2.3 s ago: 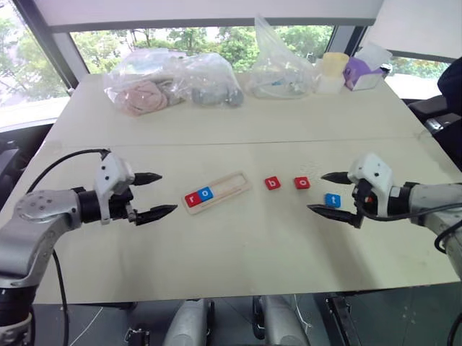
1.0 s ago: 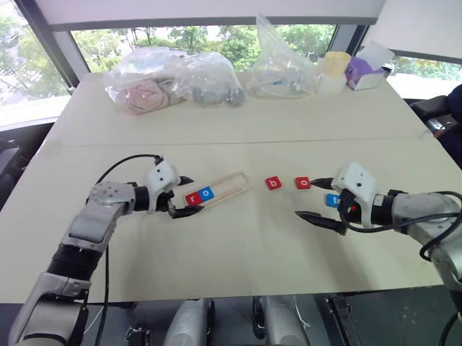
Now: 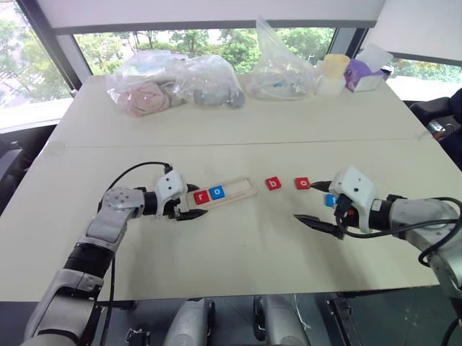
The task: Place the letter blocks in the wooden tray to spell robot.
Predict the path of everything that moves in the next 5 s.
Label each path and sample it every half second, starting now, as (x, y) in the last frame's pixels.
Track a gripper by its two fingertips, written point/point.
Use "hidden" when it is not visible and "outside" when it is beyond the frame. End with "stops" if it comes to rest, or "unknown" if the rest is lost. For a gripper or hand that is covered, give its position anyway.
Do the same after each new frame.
wooden tray: (221, 195) (238, 215) (250, 226) (246, 226) stops
red letter r block: (201, 197) (217, 215) (227, 224) (224, 226) stops
blue letter o block: (217, 192) (234, 213) (244, 223) (241, 223) stops
red letter b block: (273, 183) (273, 183) (273, 183) (271, 183) (270, 182) (273, 184) (290, 198) (312, 218) stops
left gripper: (200, 188)/(208, 211) (217, 204)/(222, 231) (228, 210)/(232, 241) (219, 214)/(225, 246) (202, 202)/(210, 235) (195, 200)/(205, 233) (197, 199)/(207, 233) (203, 197)/(212, 231) (202, 197)/(211, 230) (201, 195)/(211, 228) (199, 194)/(209, 227)
right gripper: (308, 185)/(293, 215) (310, 185)/(294, 216) (310, 183)/(294, 214) (297, 169)/(274, 190) (277, 173)/(261, 188) (275, 178)/(264, 189) (293, 191)/(282, 201) (314, 210)/(306, 222) (315, 204)/(303, 222) (315, 198)/(304, 228) (312, 204)/(306, 227)

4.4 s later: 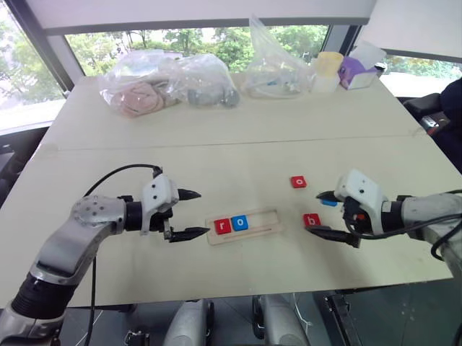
red letter b block: (311, 221) (310, 220) (308, 219) (287, 217) (261, 219) (258, 220) (255, 220) (251, 221) stops
right gripper: (315, 197)/(304, 228) (312, 203)/(306, 227) (309, 209)/(308, 227) (288, 210)/(288, 225) (261, 210)/(263, 226) (257, 212)/(261, 228) (253, 212)/(258, 228) (250, 213)/(254, 229) stops

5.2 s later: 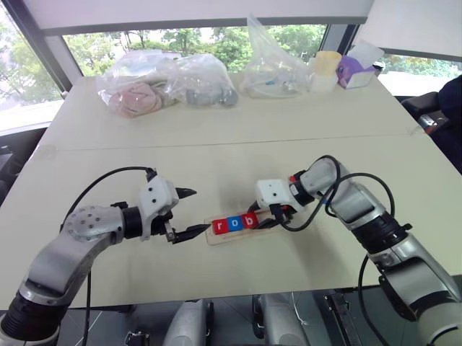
red letter o block: (297, 182) hidden hidden (297, 182) (297, 182) (297, 182) (301, 192) (306, 210) (310, 223) stops
left gripper: (197, 192)/(212, 224) (197, 192)/(212, 224) (199, 191)/(213, 224) (200, 191)/(214, 224) (201, 188)/(214, 221) (203, 187)/(215, 220) (205, 188)/(216, 220) (208, 188)/(218, 221) stops
right gripper: (248, 211)/(253, 228) (243, 197)/(253, 228) (245, 179)/(244, 210) (260, 158)/(254, 188) (291, 158)/(277, 177) (296, 163)/(281, 182) (299, 178)/(286, 194) (306, 198)/(296, 213) (311, 215)/(304, 228) (316, 213)/(297, 231) (317, 203)/(319, 236)

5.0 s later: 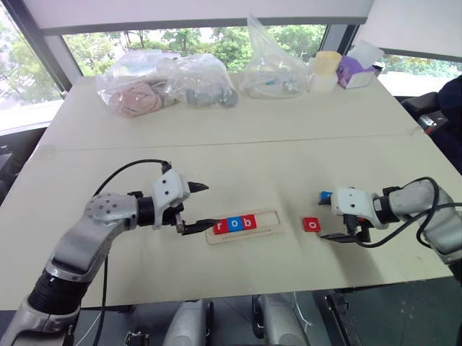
red letter o block: (311, 225) (311, 225) (310, 226) (291, 219) (268, 214) (267, 216) (267, 218) stops
left gripper: (209, 187)/(219, 221) (207, 190)/(217, 223) (207, 190)/(217, 223) (207, 190)/(217, 223) (207, 190)/(217, 223) (206, 192)/(217, 226) stops
right gripper: (317, 203)/(319, 236) (313, 206)/(317, 239) (307, 216)/(311, 236) (288, 211)/(290, 228) (264, 206)/(268, 223) (263, 208)/(267, 225) (263, 210)/(266, 226) (262, 210)/(265, 227) (263, 210)/(265, 227) (263, 210)/(266, 226) (261, 205)/(267, 234)

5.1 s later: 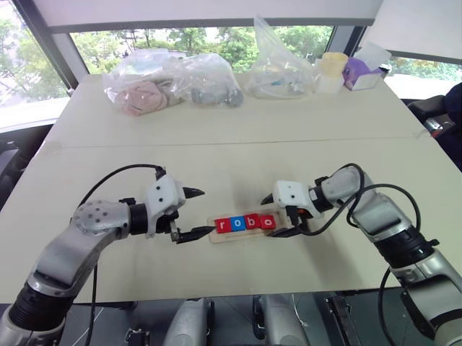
red letter b block: (252, 221) (252, 221) (252, 221) (252, 221) (249, 222) (245, 222) stops
red letter o block: (267, 222) (267, 222) (266, 220) (266, 219) (264, 219) (260, 221) stops
blue letter t block: hidden hidden hidden (332, 200) (332, 200) (332, 200) (332, 200) (332, 200) (332, 202) (331, 208) (318, 221)
left gripper: (205, 192)/(217, 227) (206, 192)/(217, 226) (207, 192)/(217, 226) (207, 192)/(218, 226) (207, 192)/(218, 226) (208, 191)/(219, 226) (215, 190)/(225, 225) (222, 188)/(230, 223) (226, 185)/(234, 219) (227, 182)/(236, 217) (234, 185)/(242, 219)
right gripper: (260, 204)/(268, 236) (268, 197)/(273, 229) (266, 195)/(269, 227) (272, 188)/(273, 219) (271, 187)/(271, 218) (271, 188)/(271, 218) (300, 186)/(292, 207) (328, 184)/(314, 197) (333, 191)/(318, 202) (333, 200)/(320, 210) (320, 213)/(305, 221)

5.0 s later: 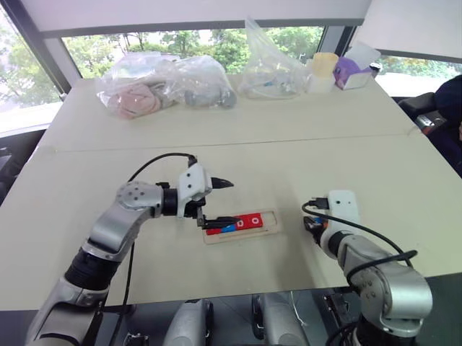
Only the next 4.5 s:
blue letter t block: (318, 221) (308, 222) (308, 222) (304, 220) (297, 216) (290, 212) (272, 218) stops
left gripper: (234, 185)/(242, 219) (227, 196)/(232, 232) (223, 195)/(226, 232) (217, 194)/(221, 230) (212, 192)/(218, 229) (208, 191)/(214, 227) (211, 190)/(218, 226) (211, 191)/(218, 228) stops
right gripper: (320, 213)/(305, 221) (307, 203)/(282, 216) (316, 213)/(306, 242) (312, 211)/(307, 238) (299, 207)/(297, 230) (287, 204)/(287, 221) (267, 210)/(271, 226) (266, 206)/(270, 227) (266, 202)/(270, 229) (269, 190)/(272, 223)

